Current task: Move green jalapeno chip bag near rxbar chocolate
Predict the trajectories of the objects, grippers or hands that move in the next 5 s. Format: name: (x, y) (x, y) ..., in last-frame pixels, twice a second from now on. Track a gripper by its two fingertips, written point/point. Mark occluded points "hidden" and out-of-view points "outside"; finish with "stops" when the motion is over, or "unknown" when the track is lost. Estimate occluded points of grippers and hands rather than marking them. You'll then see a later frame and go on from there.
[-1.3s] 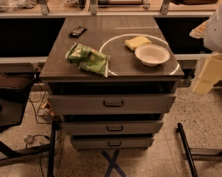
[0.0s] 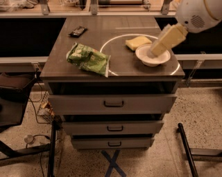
green jalapeno chip bag: (88, 59) (88, 59) (88, 59) (88, 59) (88, 59) (88, 59) (89, 59) (88, 58) (88, 58) (91, 47) (94, 36)
robot gripper with yellow fingers: (150, 55)/(171, 3) (138, 50)/(157, 4) (126, 45)/(143, 6) (115, 53)/(130, 17) (104, 61)/(116, 29) (96, 65)/(106, 41) (92, 62)/(98, 48) (91, 58)/(94, 51) (91, 57)/(93, 52) (93, 46)/(96, 41) (95, 35)/(98, 29)

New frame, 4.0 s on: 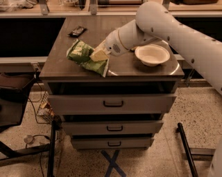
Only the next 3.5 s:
green jalapeno chip bag: (88, 58) (91, 47) (94, 36) (97, 27) (100, 23) (102, 20) (100, 20) (99, 22)
robot gripper with yellow fingers: (91, 57)/(93, 52) (93, 46)/(96, 41) (95, 35)/(98, 29) (98, 26)/(100, 20) (101, 22)/(103, 16) (102, 19)/(104, 14) (100, 19)/(102, 14) (99, 21)/(101, 15)

